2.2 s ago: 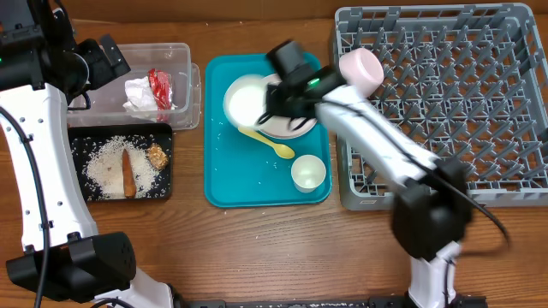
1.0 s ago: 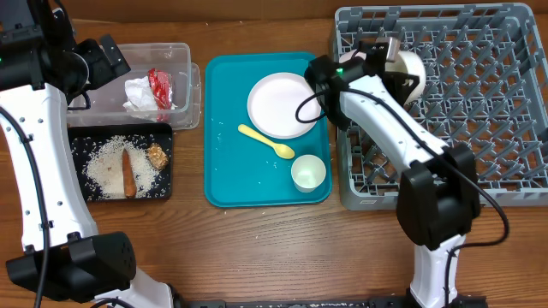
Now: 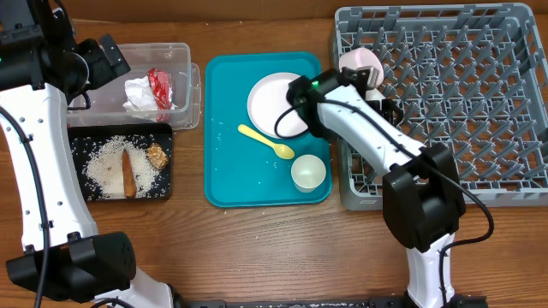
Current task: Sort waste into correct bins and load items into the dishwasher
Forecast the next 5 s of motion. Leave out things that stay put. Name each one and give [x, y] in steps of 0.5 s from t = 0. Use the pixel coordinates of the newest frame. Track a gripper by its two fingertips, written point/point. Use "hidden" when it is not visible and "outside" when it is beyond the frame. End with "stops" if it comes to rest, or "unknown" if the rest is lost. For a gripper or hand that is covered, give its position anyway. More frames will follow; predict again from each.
white bowl: [372, 111] [369, 119] stops
pale pink plate: [284, 105] [284, 105] [284, 105] [284, 105] [284, 105] [284, 105] [284, 105] [284, 105] [288, 108] [292, 105] [331, 62]
robot's right gripper: [374, 120]/[403, 116] [309, 95]/[352, 94] [264, 122]/[299, 116] [265, 157]/[289, 148] [267, 152]/[281, 148] [272, 175]/[272, 175] [262, 158]/[282, 153] [252, 134]/[275, 125] [262, 131]/[267, 128] [265, 127]/[265, 127] [264, 39]/[264, 39]

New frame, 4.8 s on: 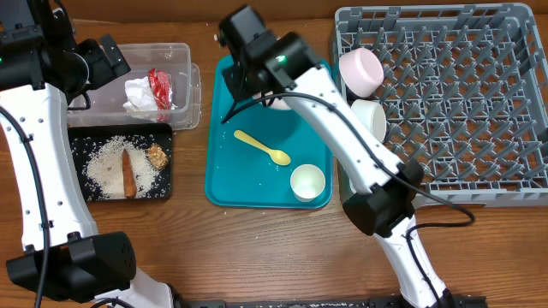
pale pink plate: [281, 79] [405, 37] [409, 56] [398, 72] [397, 74] stops
yellow spoon: [263, 148] [263, 148] [263, 148] [263, 148] [263, 148] [263, 148] [263, 148] [263, 148] [260, 144] [264, 133] [348, 136]
robot's right gripper: [247, 86]/[247, 86] outside [413, 42]/[413, 42] [411, 52]/[412, 53] [413, 39]/[420, 48] [318, 104]/[337, 102] [282, 160]/[303, 152] [256, 154]/[274, 140] [265, 154]/[266, 153] [251, 122]/[252, 121] [461, 44]/[463, 45]

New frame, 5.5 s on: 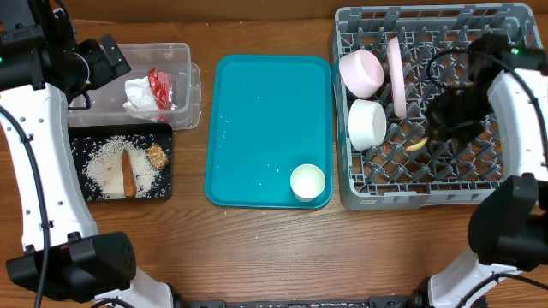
yellow spoon: [433, 139] [425, 143] [416, 147] [408, 151] stops
white cup: [307, 182] [307, 182] [307, 182] [307, 181] [294, 146] [260, 80] [255, 69] [252, 65] [259, 61] [287, 56] [335, 68]
robot's left gripper: [80, 88]/[123, 63] [80, 88]/[123, 63] [211, 106]/[248, 109] [282, 168]/[300, 178] [286, 145]/[286, 145] [265, 89]/[265, 89] [264, 74]/[264, 74] [262, 73]/[262, 73] [263, 78]/[262, 70] [263, 78]/[263, 70] [261, 82]/[263, 76]
robot's right gripper: [428, 137]/[429, 138] [396, 110]/[422, 137] [429, 89]/[471, 113] [430, 92]/[473, 116] [416, 87]/[457, 109] [289, 59]/[320, 49] [272, 75]/[290, 56] [263, 79]/[271, 62] [264, 81]/[271, 65] [308, 54]/[315, 43] [347, 69]/[366, 66]

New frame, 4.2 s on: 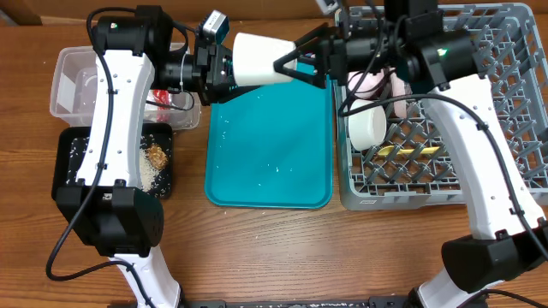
white cup: [264, 59] [303, 55] [369, 98] [407, 149] [402, 170] [399, 177] stops
robot's left gripper: [263, 78]/[263, 71] [263, 78]/[263, 70] [249, 88]/[256, 84] [211, 99]/[228, 93] [198, 102]/[236, 89] [198, 101]/[236, 88] [198, 101]/[235, 88] [197, 100]/[235, 88] [197, 100]/[235, 87] [197, 100]/[235, 87] [190, 89]/[230, 78]
robot's right gripper: [279, 71]/[286, 56] [322, 50]/[330, 40] [384, 105]/[411, 105] [408, 148]/[438, 153] [397, 152]/[433, 160] [390, 125]/[440, 136] [398, 147]/[448, 151] [435, 145]/[491, 145] [389, 176]/[432, 168] stops

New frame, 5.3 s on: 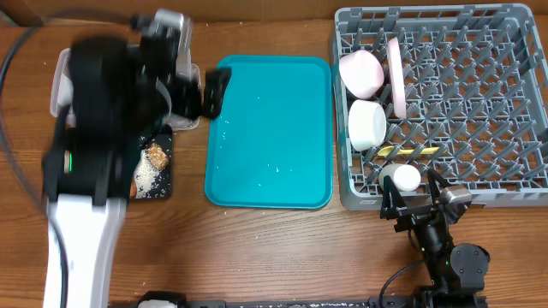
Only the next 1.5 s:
robot's left gripper: [175, 58]/[226, 72] [165, 166]/[212, 178] [164, 176]/[210, 187] [163, 176]/[209, 187]

